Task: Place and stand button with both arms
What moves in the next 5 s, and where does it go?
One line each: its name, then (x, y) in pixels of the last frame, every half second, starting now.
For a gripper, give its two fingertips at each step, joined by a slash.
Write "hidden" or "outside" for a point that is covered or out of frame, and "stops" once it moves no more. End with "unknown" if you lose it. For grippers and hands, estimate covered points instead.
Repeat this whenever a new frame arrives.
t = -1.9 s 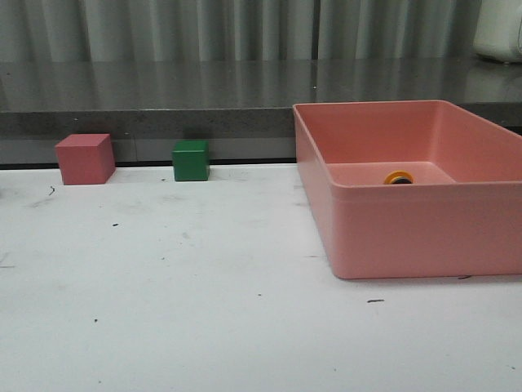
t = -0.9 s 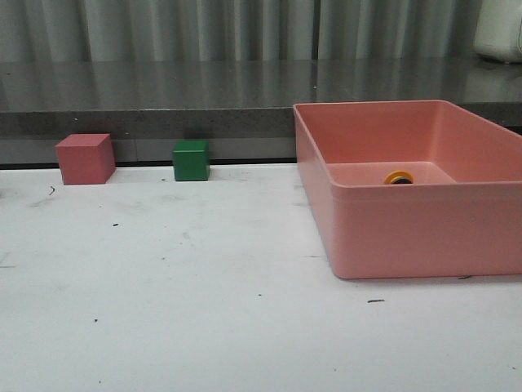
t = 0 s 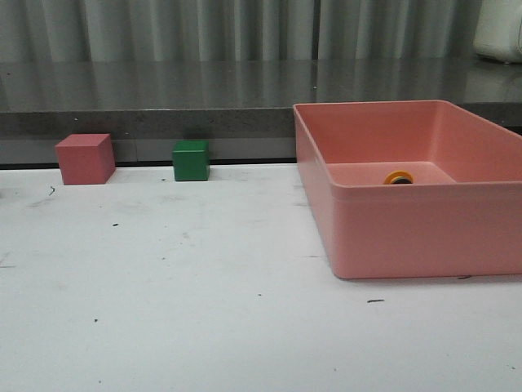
yellow-capped push button: (407, 198) (407, 198) (407, 198) (407, 198) (407, 198) (407, 198) (407, 198) (407, 198) (407, 198) (406, 189) (404, 156)
robot's right gripper: outside outside outside outside outside outside (436, 91)/(500, 93) (389, 153)/(445, 153) (378, 200)/(433, 201) (390, 203)/(424, 204) (394, 212)/(424, 212)

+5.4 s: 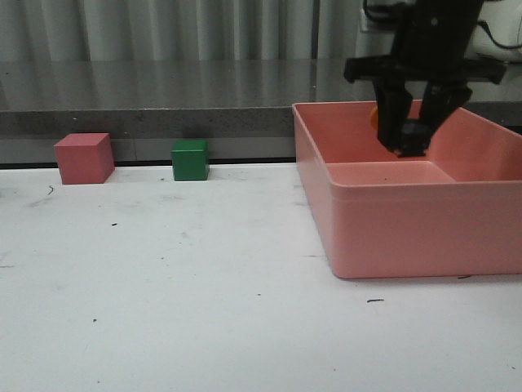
yellow-capped push button: (403, 131) (272, 155) (164, 184) (144, 228) (140, 242) stops
robot's right gripper: (383, 142)/(414, 142) (269, 122)/(304, 120) (134, 211)/(176, 206) (122, 248)/(161, 251) (116, 253)/(160, 261) (117, 227)/(168, 229) outside outside outside stops

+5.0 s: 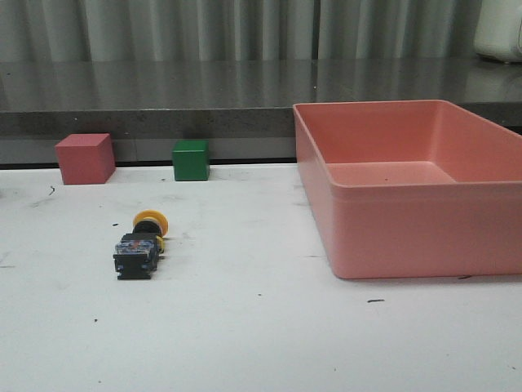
yellow-capped push button: (140, 245) (140, 245) (140, 245) (140, 245) (140, 245) (140, 245) (140, 245) (140, 245) (122, 217) (82, 131) hidden
robot's left gripper: outside outside outside (41, 127)/(102, 128) (92, 185)/(149, 184) (118, 223)/(173, 221) (127, 249)/(180, 247) (139, 247)/(169, 245) (128, 220)/(157, 221) (73, 121)/(105, 123) outside

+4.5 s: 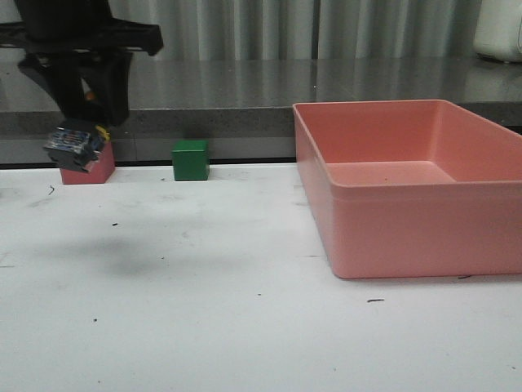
yellow-capped push button: (82, 131) hidden hidden hidden (11, 165) (23, 178) (38, 194) (42, 200) (40, 212) (38, 225) (38, 225)
robot's left gripper: (81, 125)/(112, 127) outside outside outside/(10, 130) outside/(28, 155) (27, 180)/(55, 176) (37, 196)/(63, 195) (40, 198)/(66, 197) (30, 221)/(58, 221) (21, 208)/(64, 207) outside/(17, 145)

